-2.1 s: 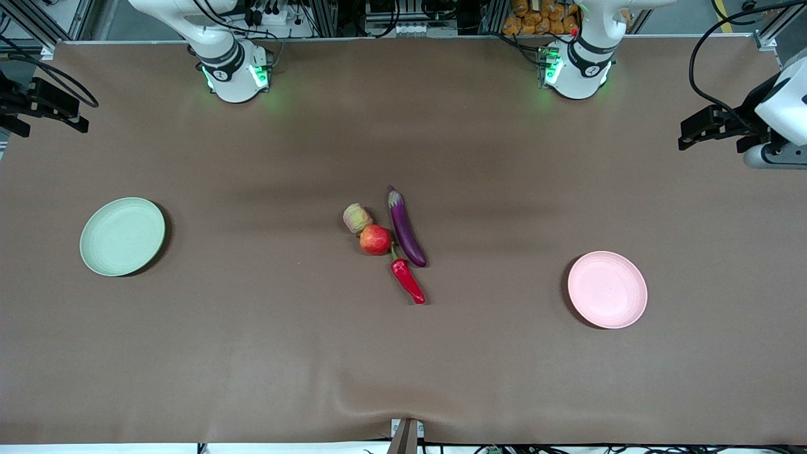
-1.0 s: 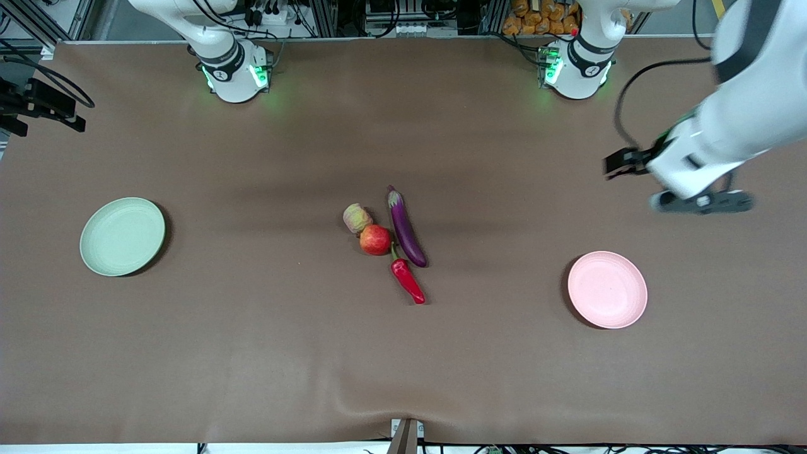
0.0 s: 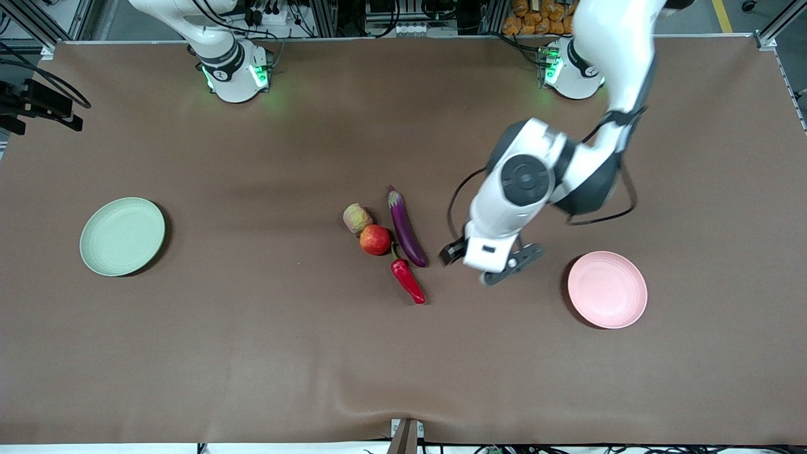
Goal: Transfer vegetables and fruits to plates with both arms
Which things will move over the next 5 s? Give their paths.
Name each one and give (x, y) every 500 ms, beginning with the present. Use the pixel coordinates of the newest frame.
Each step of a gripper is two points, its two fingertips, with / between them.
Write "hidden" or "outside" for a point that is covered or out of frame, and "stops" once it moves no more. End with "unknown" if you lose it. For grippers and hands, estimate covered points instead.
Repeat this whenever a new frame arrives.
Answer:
red chili pepper: (407, 277) (407, 277) (407, 277) (406, 280) (406, 281) (406, 280) (404, 282) (425, 279) (482, 273) (541, 277) (601, 281)
robot's left gripper: (451, 259)/(484, 240) (399, 284)/(427, 265) (397, 297)/(424, 280) (392, 306)/(417, 290) (396, 311)/(422, 297) (395, 303)/(423, 291) (399, 300)/(412, 295) (418, 305)/(425, 301) (511, 287)/(519, 282) (609, 300)/(618, 296) (627, 301)/(636, 299)
robot's right gripper: (27, 130)/(80, 126) (26, 129)/(79, 125) (22, 129)/(74, 126) (22, 129)/(74, 126) (23, 128)/(75, 125) (23, 128)/(75, 125) (24, 128)/(76, 125) (47, 150)/(96, 147) (90, 180)/(134, 176) (195, 222)/(232, 225) (299, 232)/(331, 244)

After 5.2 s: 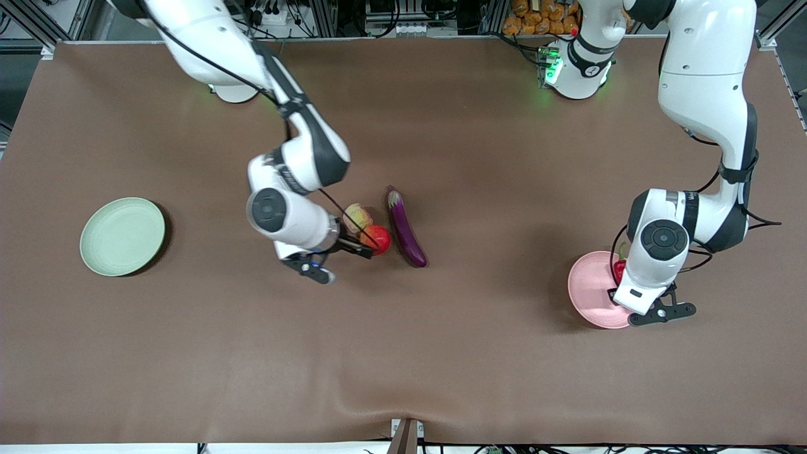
purple eggplant: (405, 230) (405, 230) (405, 230) (405, 230) (405, 230) (427, 231) (464, 234) (500, 237) (597, 257) (602, 276) (602, 279)
red apple: (375, 240) (375, 241) (376, 242) (310, 235) (227, 227) (180, 222) (156, 219) (132, 216) (140, 212) stops
robot's left gripper: (626, 305)/(646, 300) (573, 289)/(610, 279) (494, 275)/(524, 256) (456, 273)/(481, 250) (412, 253)/(436, 231) (392, 252)/(414, 233) (400, 257)/(411, 248) (493, 270)/(506, 263) (599, 292)/(614, 289) (601, 302)/(615, 300) (599, 306)/(613, 304)
robot's right gripper: (337, 238)/(367, 252) (365, 233)/(391, 251) (369, 234)/(391, 246) (349, 237)/(373, 251) (222, 223)/(251, 234) (136, 217)/(166, 219) (107, 220)/(131, 217) (101, 215)/(129, 210) (126, 216)/(154, 216) (219, 210)/(249, 225) (301, 214)/(329, 236)

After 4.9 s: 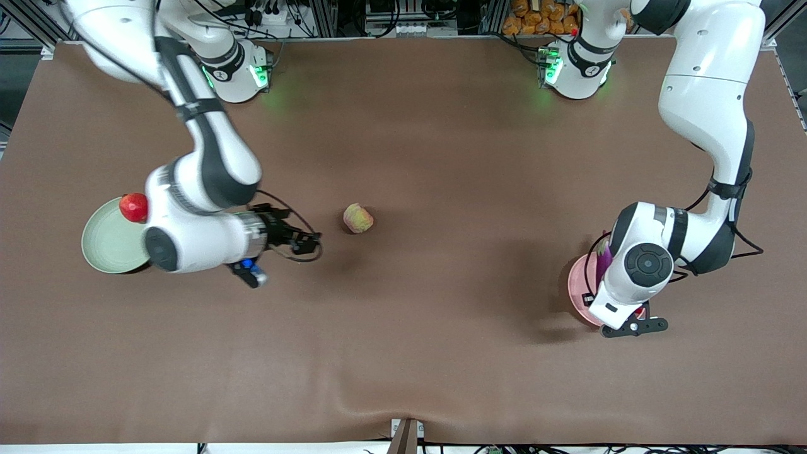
yellow-green peach: (358, 218) (358, 218) (358, 218) (357, 219) (320, 219) (215, 225) (122, 234) (124, 242) (136, 250) stops
robot's left gripper: (601, 305)/(615, 303) (591, 308)/(616, 304) (589, 308)/(626, 303) (591, 293)/(631, 284) (604, 248)/(650, 243) (650, 195)/(704, 195) (677, 159)/(733, 163) (682, 149)/(740, 154) (669, 146)/(726, 154) stops
robot's right gripper: (290, 213)/(318, 235) (336, 210)/(362, 232) (345, 206)/(369, 227) (359, 205)/(378, 222) (336, 207)/(355, 225) (217, 206)/(242, 218) (108, 222)/(134, 226) (105, 232)/(130, 233) (93, 228)/(127, 228) (84, 231)/(124, 224) (47, 178)/(101, 165)

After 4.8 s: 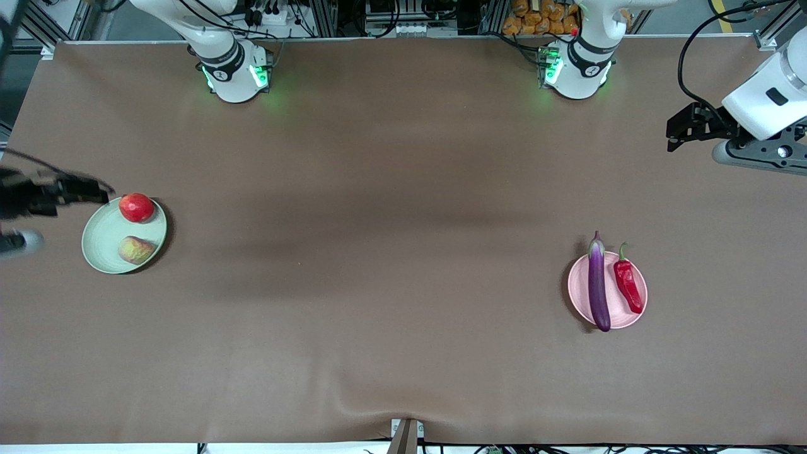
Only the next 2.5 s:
robot's right gripper: (58, 211)/(106, 199) (37, 159)/(94, 149) (33, 138)/(88, 132) (40, 138)/(94, 131) stops

